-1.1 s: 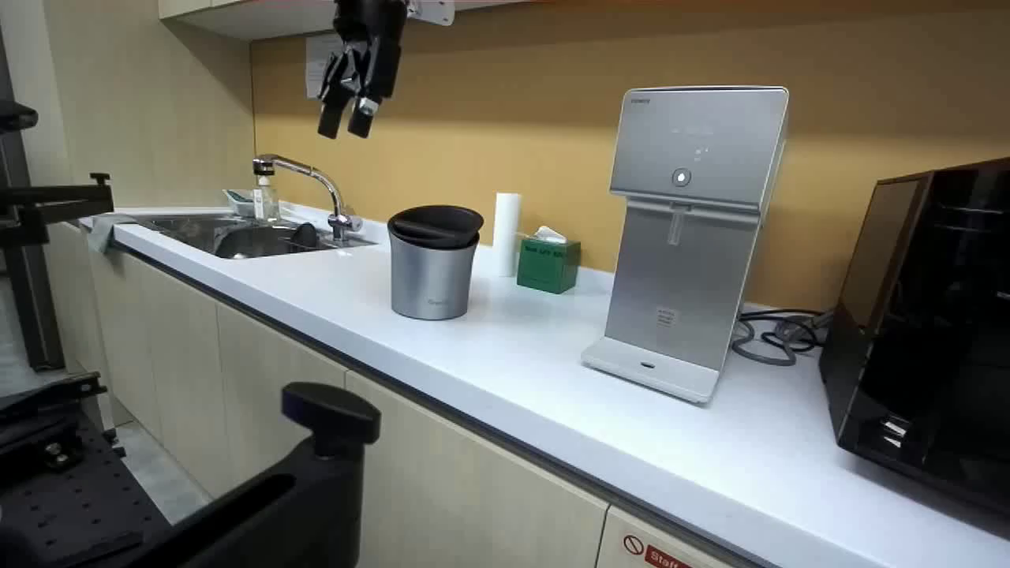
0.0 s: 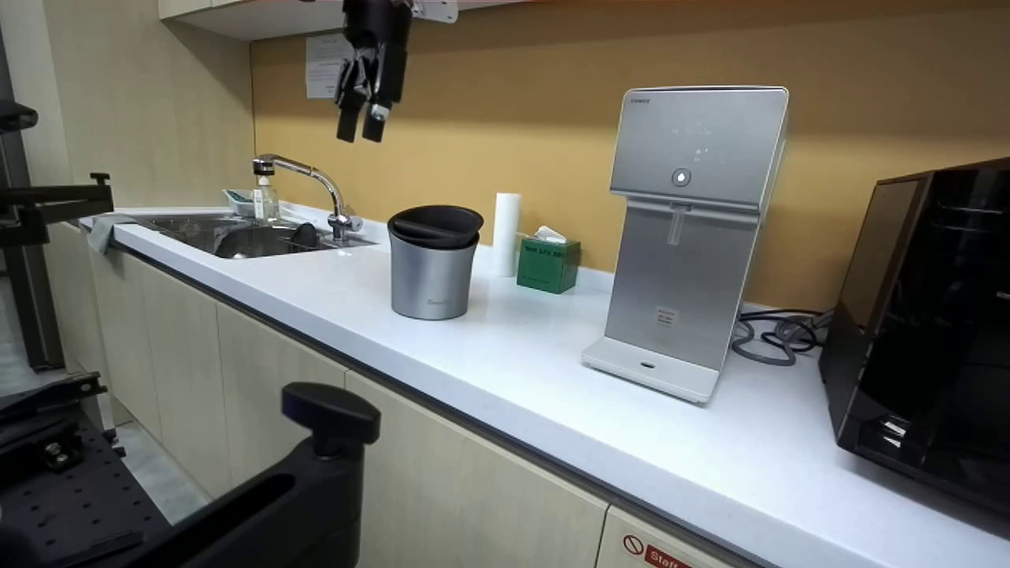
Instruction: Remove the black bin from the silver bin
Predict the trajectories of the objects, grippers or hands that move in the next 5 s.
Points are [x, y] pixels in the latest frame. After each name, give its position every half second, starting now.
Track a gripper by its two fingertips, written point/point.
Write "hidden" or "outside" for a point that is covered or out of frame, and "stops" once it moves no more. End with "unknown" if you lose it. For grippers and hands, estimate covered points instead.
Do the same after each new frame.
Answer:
black robot gripper: [344, 139]/[372, 139] [369, 157]/[386, 161] [391, 174]/[396, 181] [408, 192]/[400, 201] [411, 202]/[397, 211] [419, 214]/[401, 223] [434, 222]/[410, 231] [445, 228]/[419, 236] [451, 236]/[425, 243] [446, 241]/[431, 246] [438, 239]/[433, 242]

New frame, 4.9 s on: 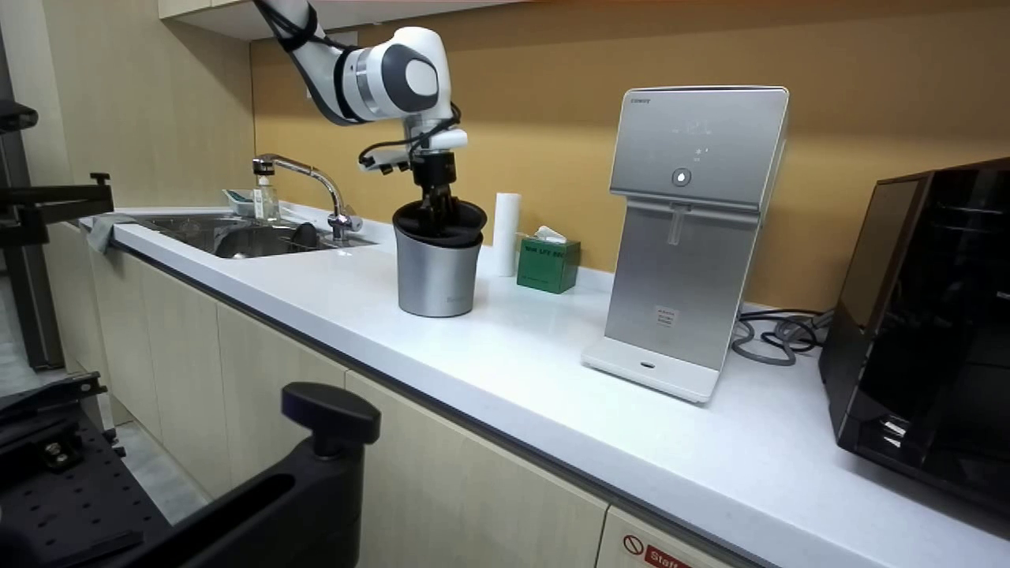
black bin: [439, 251] [434, 241] [429, 205] [423, 167] [417, 129] [371, 129] [349, 164] [344, 201] [341, 222] [344, 236] [346, 243]
black robot gripper: [440, 241]/[434, 245] [434, 229]/[429, 233] [431, 191]/[426, 194] [424, 149]/[419, 152] [417, 107]/[412, 110] [376, 105]/[371, 108] [358, 145]/[353, 148] [354, 185]/[349, 188] [350, 208]/[346, 211] [355, 222]/[350, 225] [353, 221]/[354, 228]

